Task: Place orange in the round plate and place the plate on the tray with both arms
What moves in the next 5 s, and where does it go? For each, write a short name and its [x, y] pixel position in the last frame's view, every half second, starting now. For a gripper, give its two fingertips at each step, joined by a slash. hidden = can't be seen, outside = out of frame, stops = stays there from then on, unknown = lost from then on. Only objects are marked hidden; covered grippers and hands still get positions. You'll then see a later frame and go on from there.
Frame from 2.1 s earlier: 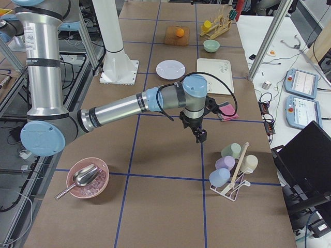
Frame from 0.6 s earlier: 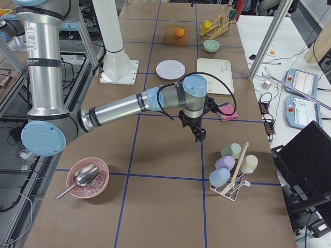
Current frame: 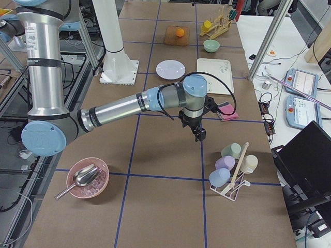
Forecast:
robot's left gripper: [202, 1]/[195, 4] outside outside outside outside outside outside [197, 7]/[193, 11] [189, 21]/[185, 25] [185, 23]/[181, 28] [183, 24]/[179, 29]
robot's right gripper: [185, 127]/[197, 140] [184, 131]/[195, 144] [183, 131]/[195, 145] [184, 130]/[196, 143] [186, 129]/[196, 143] [185, 128]/[195, 142] [184, 127]/[195, 141] [185, 131]/[195, 145] [185, 132]/[195, 146] [189, 132]/[197, 146] [195, 128]/[201, 143]

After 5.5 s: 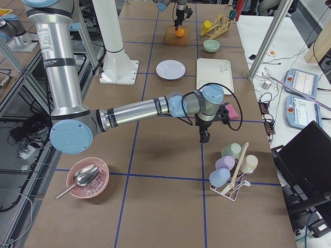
orange: [180, 33] [180, 33] [180, 33] [180, 33] [180, 33] [181, 33] [178, 41] [174, 53] [172, 66] [172, 68] [172, 69]
robot's left gripper: [182, 25]/[178, 30] [182, 25]/[178, 30] [181, 26]/[177, 31] [182, 28]/[178, 33] [183, 30]/[179, 35] [184, 32]/[181, 36] [181, 39]/[179, 42] [174, 54]/[172, 58] [174, 65]/[172, 70] [173, 68]/[171, 74] [174, 65]/[172, 72]
robot's right gripper: [197, 126]/[201, 141] [203, 123]/[205, 138] [204, 122]/[206, 137] [204, 122]/[206, 137] [204, 122]/[206, 137] [204, 122]/[206, 137] [204, 122]/[205, 137] [203, 121]/[205, 136] [203, 121]/[205, 136] [202, 121]/[204, 136] [202, 118]/[204, 133]

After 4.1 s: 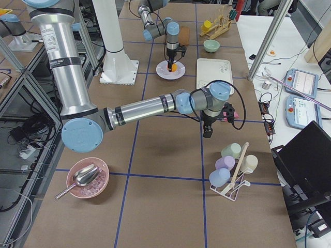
robot's left gripper: [174, 66]/[172, 71] [173, 68]/[171, 74] [174, 64]/[172, 70] [179, 45]/[176, 51] [186, 35]/[183, 41] [190, 32]/[187, 37] [196, 27]/[192, 33] [200, 20]/[196, 25] stops
robot's right gripper: [203, 121]/[205, 136] [202, 121]/[204, 136] [202, 117]/[204, 132] [192, 102]/[196, 115] [178, 82]/[179, 94] [174, 69]/[171, 81] [169, 64]/[165, 76] [166, 67]/[162, 79] [167, 72]/[163, 83] [170, 72]/[165, 82] [171, 72]/[167, 82]

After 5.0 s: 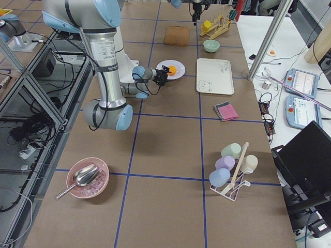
orange: [172, 70] [176, 66] [180, 63] [199, 63] [211, 64] [213, 67] [215, 70] [214, 71] [211, 70] [211, 71] [212, 73]
round white plate: [171, 70] [173, 66] [176, 63] [195, 63] [207, 64] [209, 67] [211, 70] stops
robot's right gripper: [171, 72]/[167, 81] [170, 74]/[170, 75] [174, 67]/[174, 68] [190, 65]/[189, 66] [207, 69]/[207, 69] [210, 71]/[209, 71] [207, 74]/[207, 75] [207, 73]/[206, 75] [199, 66]/[194, 76] [186, 77]/[184, 90] [190, 107]/[193, 121]

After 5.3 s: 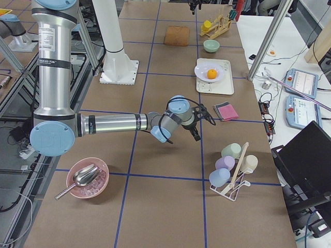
robot's right gripper: [191, 125]/[198, 138] [202, 141]/[214, 153] [198, 142]/[210, 156] [195, 142]/[206, 156] [192, 140]/[203, 154] [192, 137]/[203, 151] [192, 136]/[202, 149] [191, 135]/[201, 148] [192, 131]/[203, 144] stops

